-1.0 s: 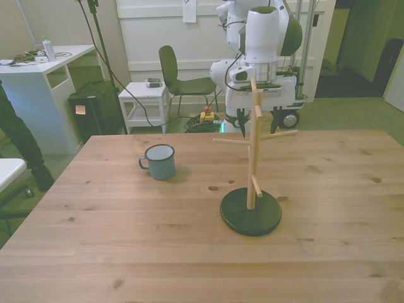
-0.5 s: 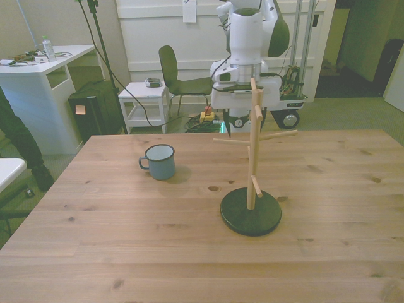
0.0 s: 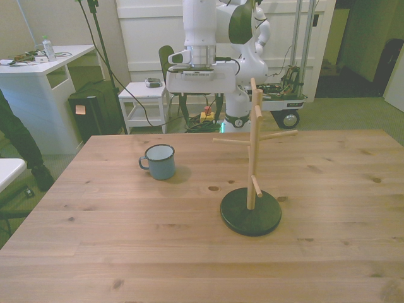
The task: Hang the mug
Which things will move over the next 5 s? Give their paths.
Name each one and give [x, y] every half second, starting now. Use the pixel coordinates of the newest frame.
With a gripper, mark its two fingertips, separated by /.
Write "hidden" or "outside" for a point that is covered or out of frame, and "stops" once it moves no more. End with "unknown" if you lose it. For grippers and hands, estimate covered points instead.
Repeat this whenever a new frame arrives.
blue enamel mug: [159, 162] [159, 162] [159, 162] [159, 162] [159, 162] [159, 162] [159, 162] [156, 161] [161, 157] [189, 139] [232, 130]
gripper: [189, 122]/[214, 123] [177, 131]/[203, 132] [167, 134]/[192, 136] [166, 147]/[192, 148] [170, 157]/[195, 158] [167, 159]/[191, 161] [163, 162]/[179, 163] [169, 163]/[172, 163] [172, 163]/[172, 163] [205, 141]/[205, 141] [256, 131]/[256, 131]

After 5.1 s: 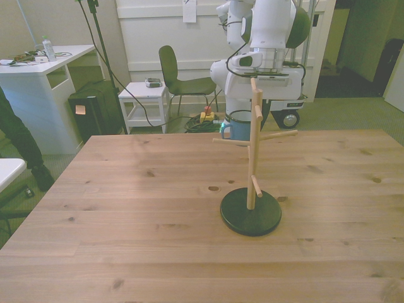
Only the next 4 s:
blue enamel mug: [241, 128] [244, 123] [247, 128] [251, 130] [254, 131] [257, 134] [260, 136] [255, 145] [232, 169]
gripper: [257, 130]/[257, 130] [261, 126]/[261, 126] [264, 130]/[264, 130] [267, 131]/[267, 131] [271, 133]/[271, 133] [272, 135]/[272, 135] [275, 138]/[275, 138] [276, 143]/[276, 143] [276, 145]/[276, 145]

